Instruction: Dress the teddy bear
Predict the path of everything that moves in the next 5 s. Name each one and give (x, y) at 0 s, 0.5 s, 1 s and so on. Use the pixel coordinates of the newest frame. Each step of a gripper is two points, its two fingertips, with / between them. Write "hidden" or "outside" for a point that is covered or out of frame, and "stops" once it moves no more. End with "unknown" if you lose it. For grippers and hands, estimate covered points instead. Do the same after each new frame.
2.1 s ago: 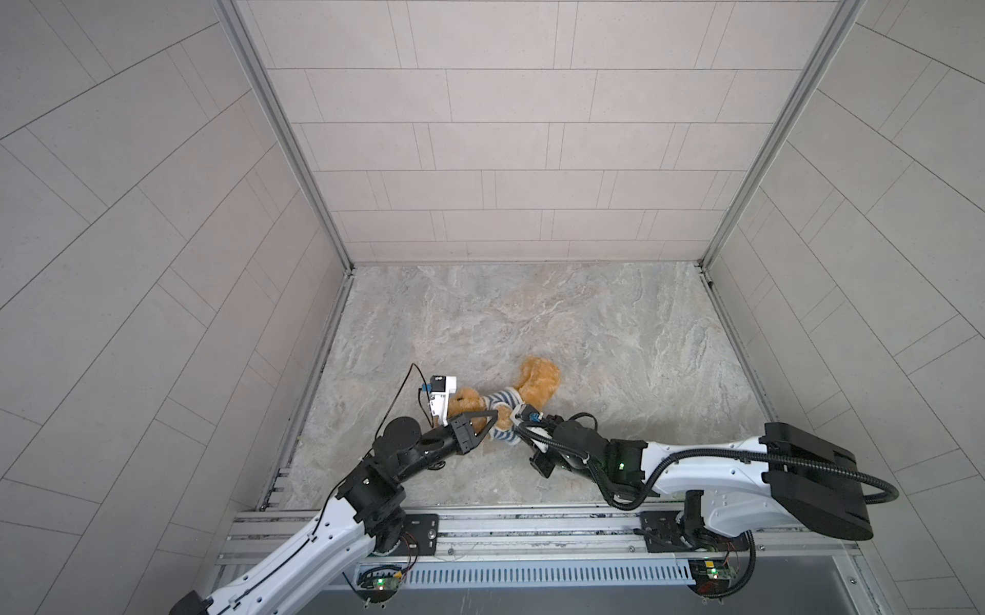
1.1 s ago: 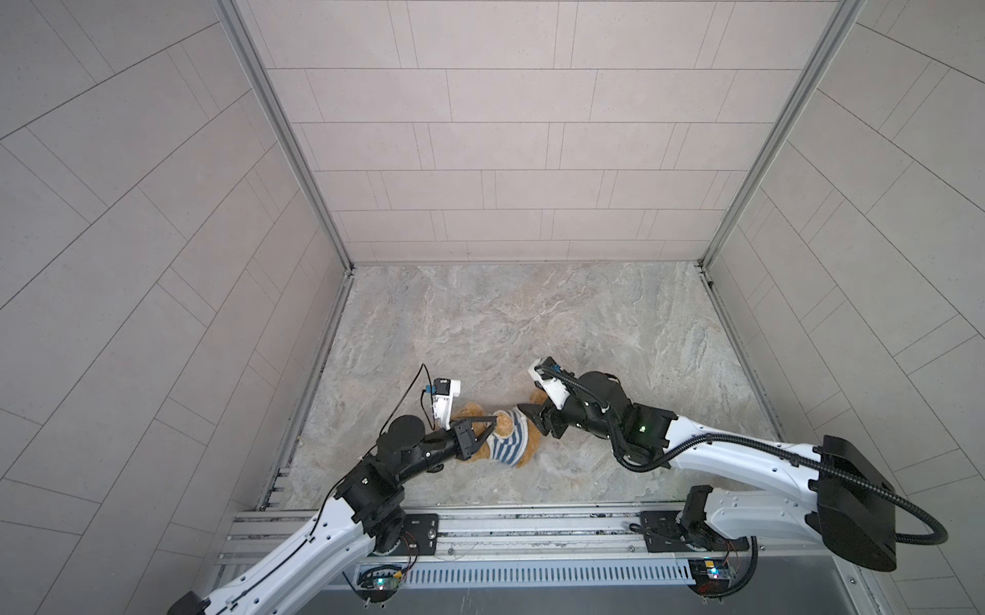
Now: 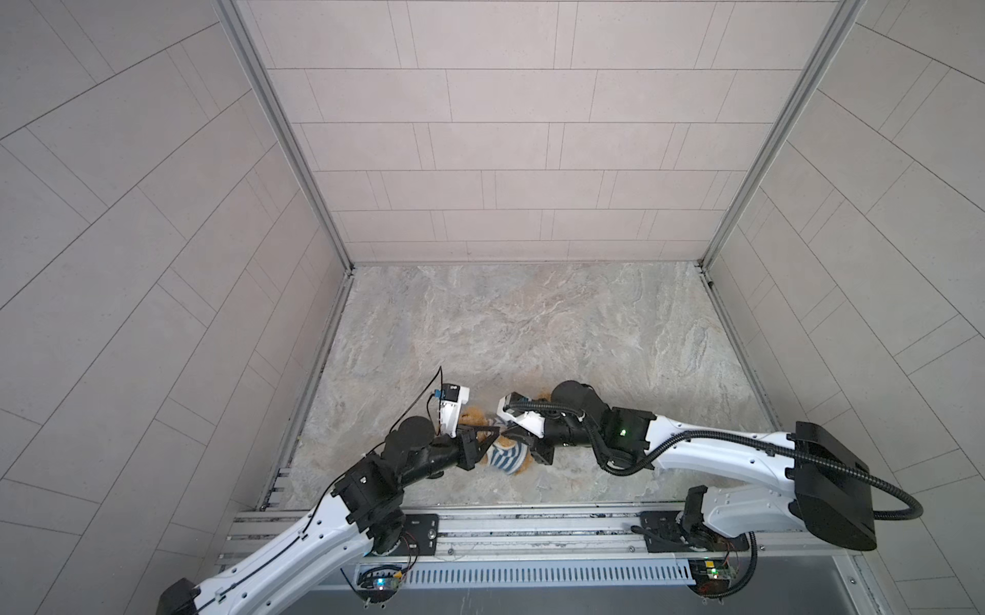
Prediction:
blue and white striped shirt: (506, 447) (511, 437) (516, 435) (517, 430) (519, 425) (517, 426) (516, 425) (523, 422) (520, 419) (504, 414) (504, 414)
left gripper: (497, 427)/(499, 434) (497, 429)/(499, 435) (502, 429)/(503, 435) (500, 424)/(500, 429) (502, 416)/(502, 423) (496, 407)/(496, 415) (498, 412)/(498, 419) (525, 421)/(526, 427) (512, 418)/(512, 424) (495, 404)/(495, 410) (494, 405)/(494, 411)
right gripper: (505, 429)/(505, 435) (512, 409)/(512, 415) (512, 412)/(512, 418) (526, 414)/(526, 420) (523, 414)/(523, 420) (520, 409)/(520, 416) (537, 404)/(537, 410) (554, 406)/(554, 412) (537, 416)/(537, 422) (513, 422)/(513, 429) (518, 419)/(518, 427)

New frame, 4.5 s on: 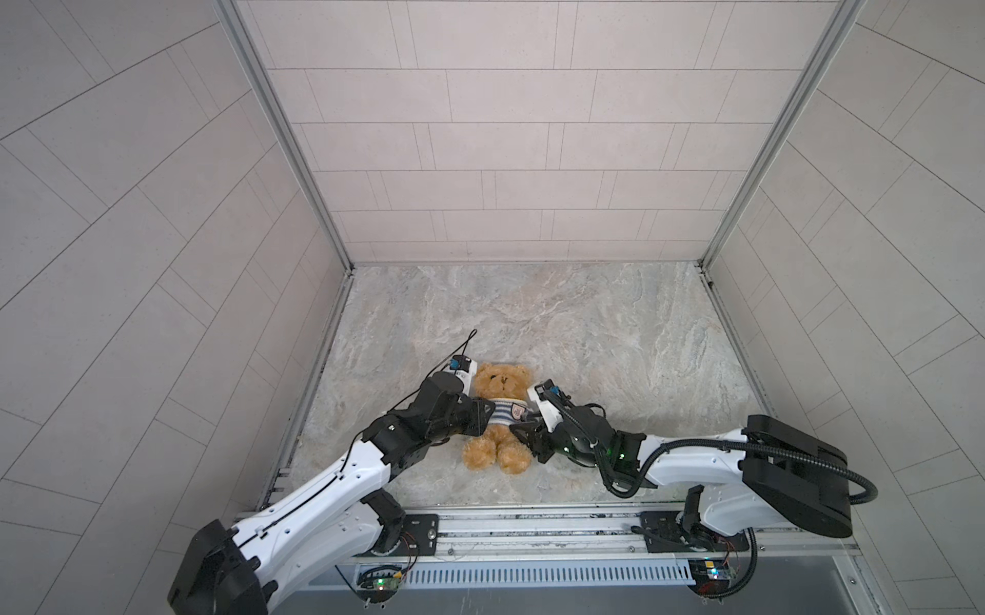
left gripper: (494, 403)/(494, 409) (494, 405)/(494, 411) (493, 407)/(493, 413) (493, 409)/(493, 415) (486, 408)/(486, 414) (483, 407)/(483, 414) (486, 407)/(486, 414) (486, 407)/(486, 413) (488, 406)/(488, 412) (492, 406)/(492, 412) (509, 420)/(508, 427)
right gripper: (511, 423)/(511, 429) (519, 418)/(518, 426) (526, 414)/(525, 424) (534, 409)/(532, 421) (515, 423)/(513, 432) (509, 427)/(508, 433) (516, 421)/(515, 427) (513, 419)/(512, 427) (515, 413)/(514, 420) (522, 403)/(520, 409) (526, 402)/(524, 408)

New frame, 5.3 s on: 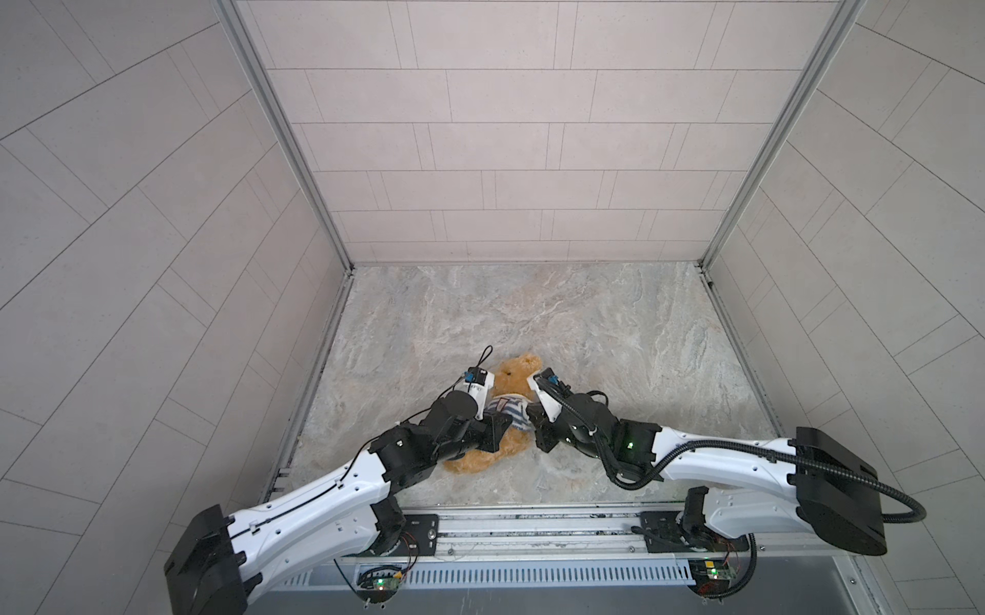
brown teddy bear: (502, 414) (516, 414) (521, 418) stops
blue and white striped shirt: (511, 411) (516, 417) (520, 424) stops
right gripper: (528, 403)/(526, 409) (534, 409)/(532, 415) (536, 419)/(535, 426) (520, 431)/(519, 438) (521, 434)/(520, 441) (526, 431)/(524, 438) (528, 429)/(526, 436) (520, 432)/(518, 438) (511, 434)/(510, 440) (509, 430)/(507, 436) (515, 417)/(513, 423)

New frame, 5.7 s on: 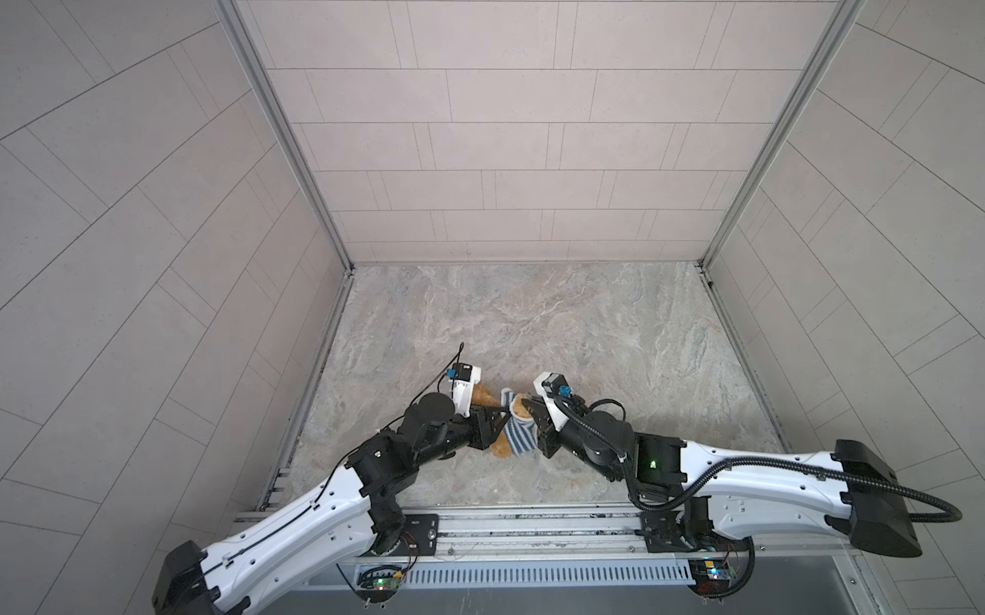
brown teddy bear: (528, 421) (523, 420) (525, 426) (531, 430) (533, 432) (534, 434) (537, 437) (540, 429) (536, 403) (537, 396) (540, 393)
blue and white striped shirt: (520, 423) (514, 423) (519, 430) (523, 437) (526, 437) (528, 438) (531, 440) (534, 434) (532, 404) (532, 395) (532, 391)
left gripper: (509, 407)/(509, 414) (503, 406)/(503, 412) (500, 411)/(500, 417) (508, 414)/(508, 420) (512, 415)/(512, 421) (516, 417)/(516, 423) (516, 420)/(516, 426) (517, 409)/(517, 415) (513, 397)/(513, 404) (521, 397)/(521, 403) (532, 399)/(532, 405)
right gripper: (523, 398)/(522, 404) (519, 407)/(517, 414) (532, 412)/(531, 418) (536, 417)/(534, 423) (532, 421)/(530, 427) (528, 426)/(526, 432) (532, 429)/(531, 435) (545, 406)/(543, 412) (545, 384)/(543, 390) (544, 378)/(542, 384) (542, 376)/(540, 382)

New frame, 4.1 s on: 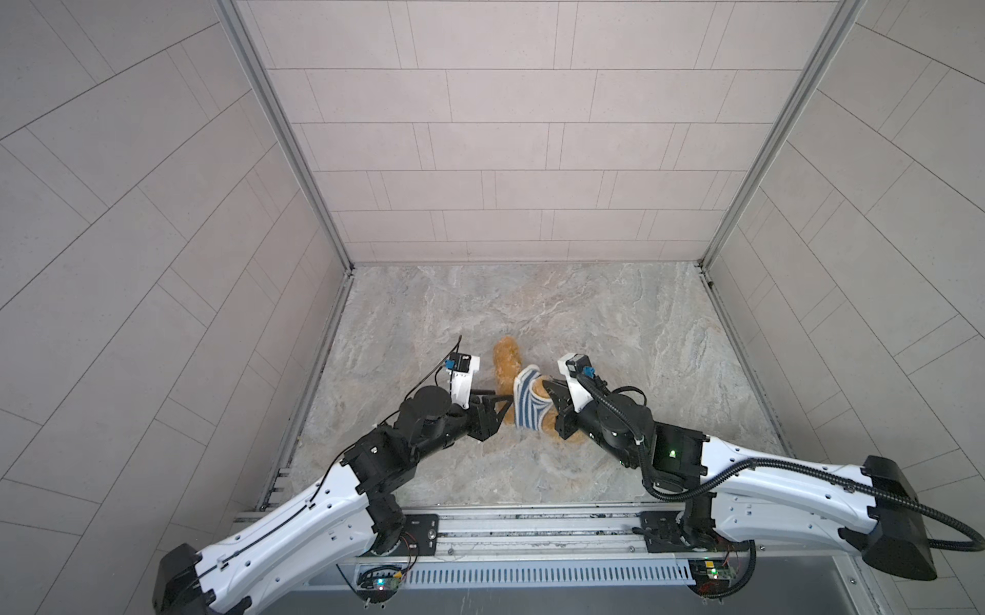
brown teddy bear: (536, 398) (538, 395) (540, 392) (542, 393) (542, 395) (538, 398) (538, 403) (539, 409) (548, 401) (557, 399) (566, 397)
blue and white striped shirt: (531, 398) (532, 394) (532, 391) (533, 392) (532, 394) (527, 396) (526, 404) (526, 412) (540, 401) (549, 397) (558, 393)
left gripper: (512, 395)/(512, 401) (523, 397)/(523, 404) (534, 400)/(534, 406) (527, 401)/(527, 407) (522, 403)/(522, 409) (519, 407)/(519, 413) (514, 406)/(514, 412) (508, 404)/(508, 411) (496, 411)/(496, 417) (520, 391)/(521, 398) (545, 371)/(546, 380)
right gripper: (545, 380)/(543, 386) (543, 377)/(542, 384) (542, 375)/(540, 381) (543, 380)/(541, 386) (541, 381)/(539, 387) (535, 375)/(534, 381) (533, 380)/(531, 387) (531, 389)/(529, 395) (551, 374)/(551, 380) (567, 369)/(567, 377) (583, 365)/(583, 374)

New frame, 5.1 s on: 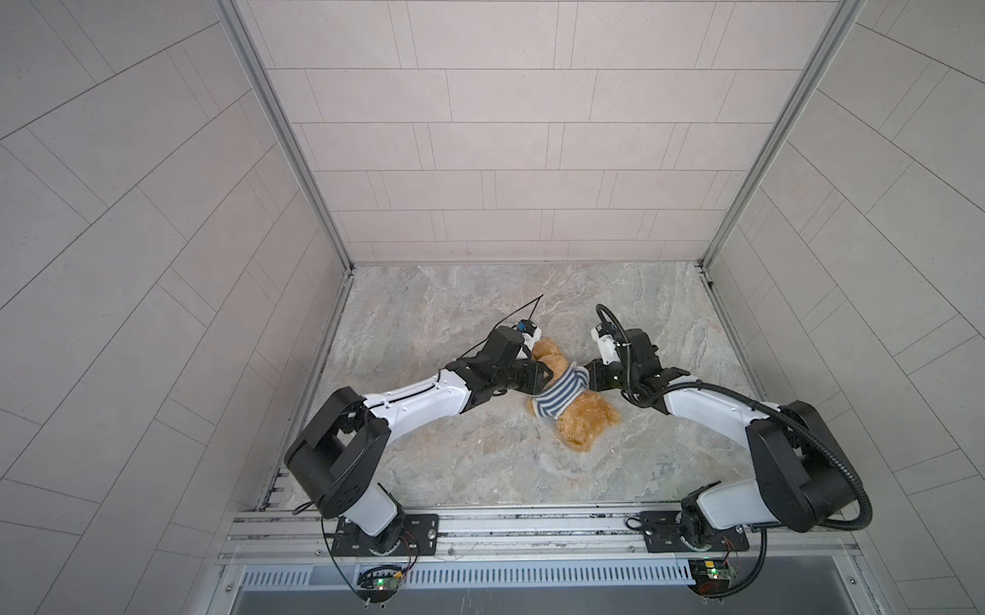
brown teddy bear: (568, 397) (563, 407) (552, 411) (550, 409) (548, 407) (549, 410) (550, 411) (548, 409) stops
blue and white striped shirt: (560, 392) (552, 406) (543, 407) (541, 406) (539, 404) stops
left gripper: (549, 367)/(551, 377) (537, 389)/(534, 401) (520, 392)/(520, 401) (519, 391)/(519, 400) (519, 389)/(519, 398) (535, 392)/(532, 404) (540, 398)/(536, 412) (529, 392)/(526, 404) (509, 391)/(509, 400) stops
right gripper: (586, 364)/(586, 374) (565, 366)/(565, 374) (569, 380)/(571, 387) (572, 399)/(573, 407) (574, 418)/(576, 426) (575, 418)/(576, 426) (576, 417)/(579, 430) (581, 415)/(585, 438) stops

